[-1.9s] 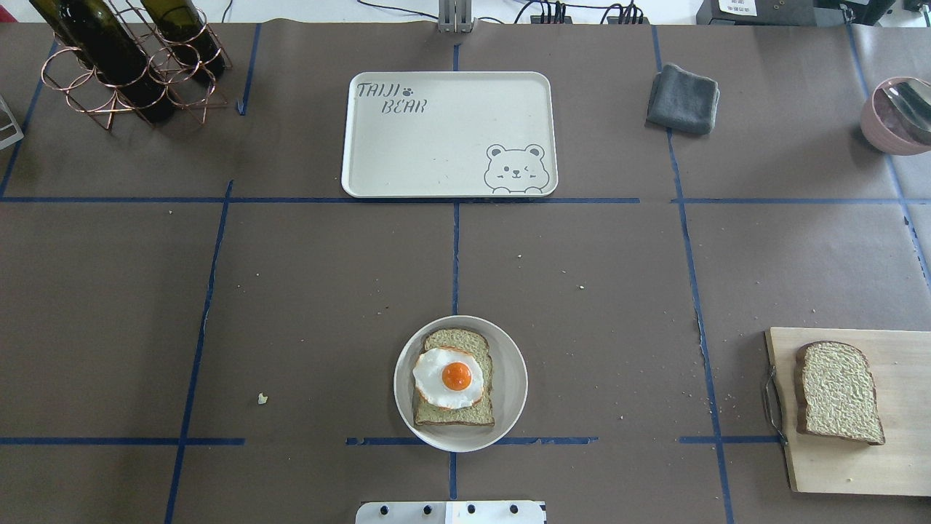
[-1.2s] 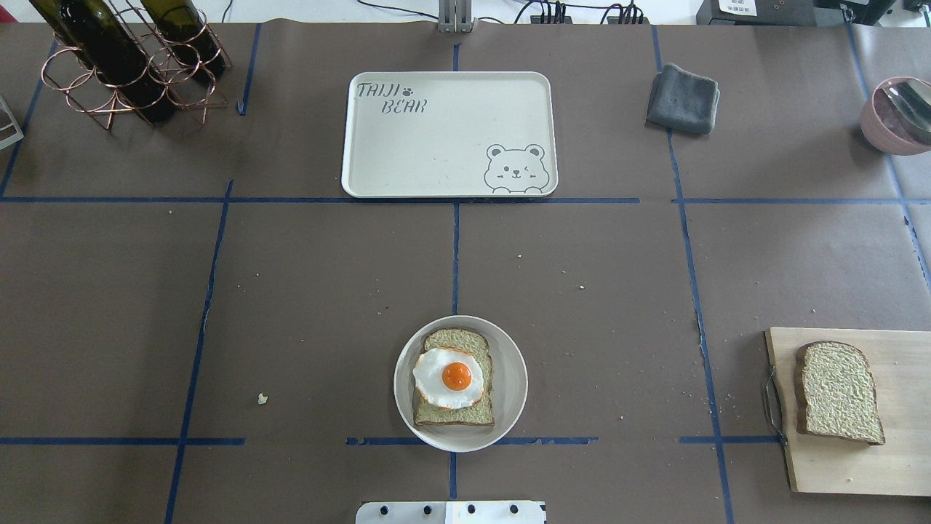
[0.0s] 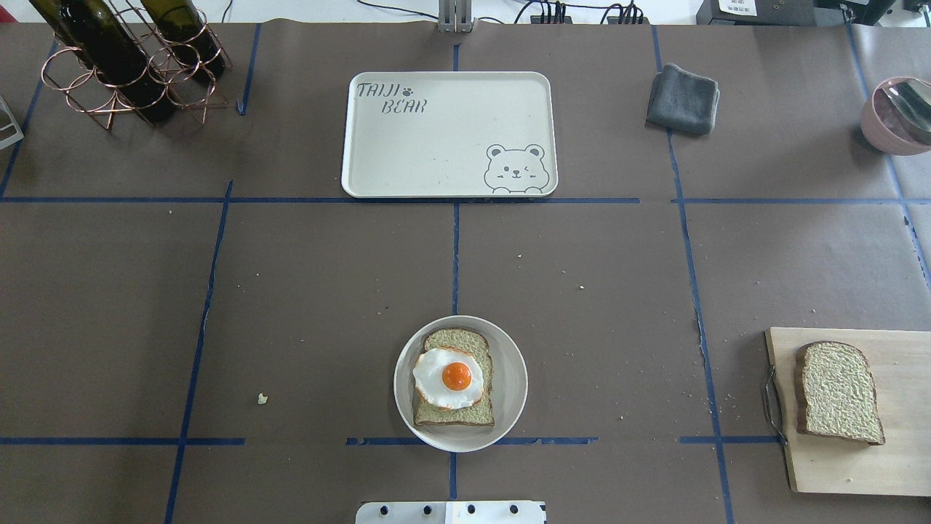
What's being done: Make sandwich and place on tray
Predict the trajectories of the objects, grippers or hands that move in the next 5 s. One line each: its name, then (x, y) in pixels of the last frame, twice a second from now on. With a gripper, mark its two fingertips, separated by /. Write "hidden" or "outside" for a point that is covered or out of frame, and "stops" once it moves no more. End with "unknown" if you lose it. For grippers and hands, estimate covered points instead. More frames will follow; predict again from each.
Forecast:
plain bread slice: (838, 392) (838, 392) (838, 392) (836, 392) (833, 393) (822, 387) (795, 367) (767, 347) (714, 317) (576, 295) (488, 324)
robot's right gripper: outside (905, 352)/outside (870, 368)/(901, 369) (859, 376)/(886, 376) (851, 378)/(874, 378) (858, 379)/(859, 379) (858, 388)/(858, 388) (843, 361)/(843, 361) (747, 294)/(748, 294) (601, 262)/(602, 262) (513, 307)/(514, 307)

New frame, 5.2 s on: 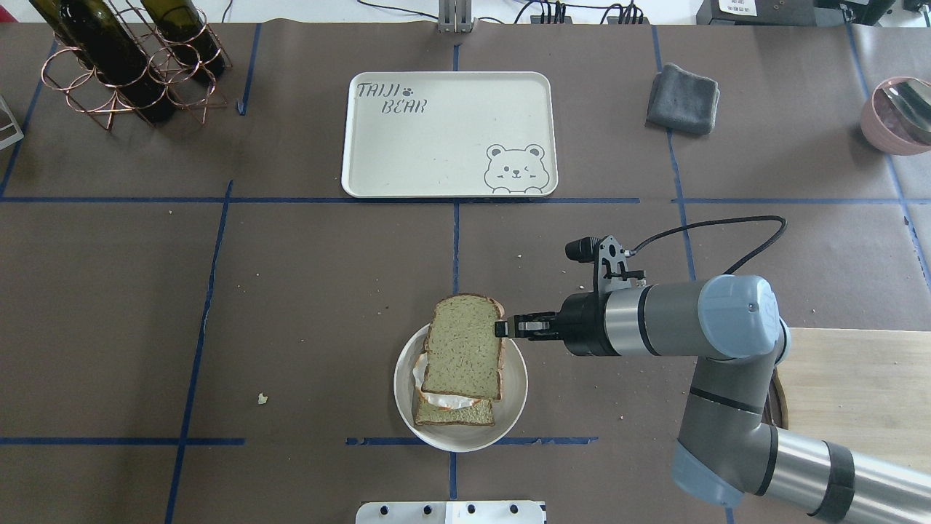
plain bread slice: (463, 348) (451, 368) (443, 373) (438, 381) (443, 380) (437, 379) stops
robot's right gripper: (497, 328)/(498, 328) (487, 354)/(488, 354) (477, 356)/(478, 356) (472, 361)/(473, 361) (475, 361)/(477, 361) (467, 359)/(468, 359) (468, 357)/(472, 357) (473, 326)/(513, 327) (561, 251)/(613, 256) (703, 226)/(755, 219) (913, 245)/outside

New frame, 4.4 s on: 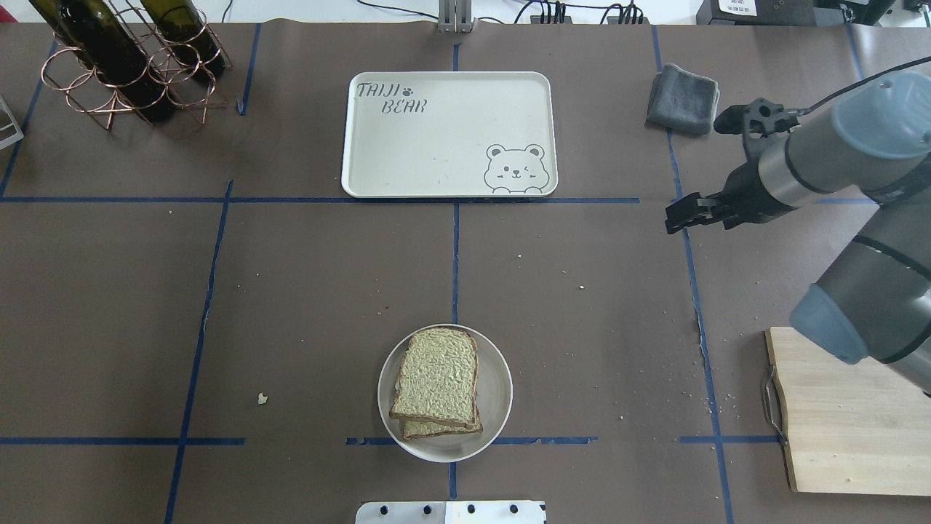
plain bread slice: (436, 377) (436, 377) (436, 377) (436, 377) (436, 377) (436, 377) (436, 377) (439, 376) (446, 374) (448, 341) (449, 239)
round white plate: (445, 393) (445, 393) (445, 393) (445, 393) (445, 393) (445, 393) (445, 393) (448, 392) (456, 389) (460, 356) (459, 257)
bread slice with fried egg: (438, 389) (438, 389) (438, 389) (438, 389) (438, 389) (438, 389) (438, 389) (441, 388) (448, 385) (453, 353) (452, 256)
robot's left gripper: outside outside outside/(4, 196) (134, 227)/(166, 248) (241, 294)/(286, 301) (324, 368)/(362, 363) (365, 381)/(383, 377) (378, 389)/(391, 387) (389, 396)/(391, 395) (397, 367)/(400, 367) (393, 269)/(395, 268)
robot's right gripper: (672, 228)/(724, 224) (877, 233)/(929, 219) outside outside outside outside outside outside outside outside outside

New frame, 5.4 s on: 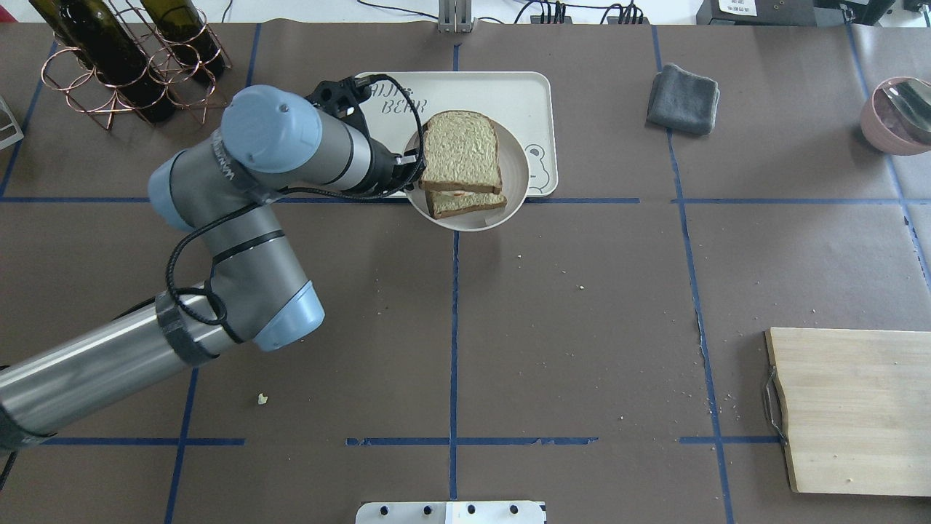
plain bread slice: (461, 153) (458, 113) (456, 89) (456, 94) stops
round white plate: (465, 173) (462, 131) (459, 105) (459, 110) stops
bread slice with fried egg: (461, 172) (458, 131) (457, 107) (457, 112) stops
robot's left gripper: (407, 184)/(409, 183) (416, 121)/(418, 120) (409, 117)/(411, 117) (401, 118)/(422, 110) (354, 105)/(402, 93) (252, 102)/(308, 105) (36, 83)/(99, 101) outside outside outside outside

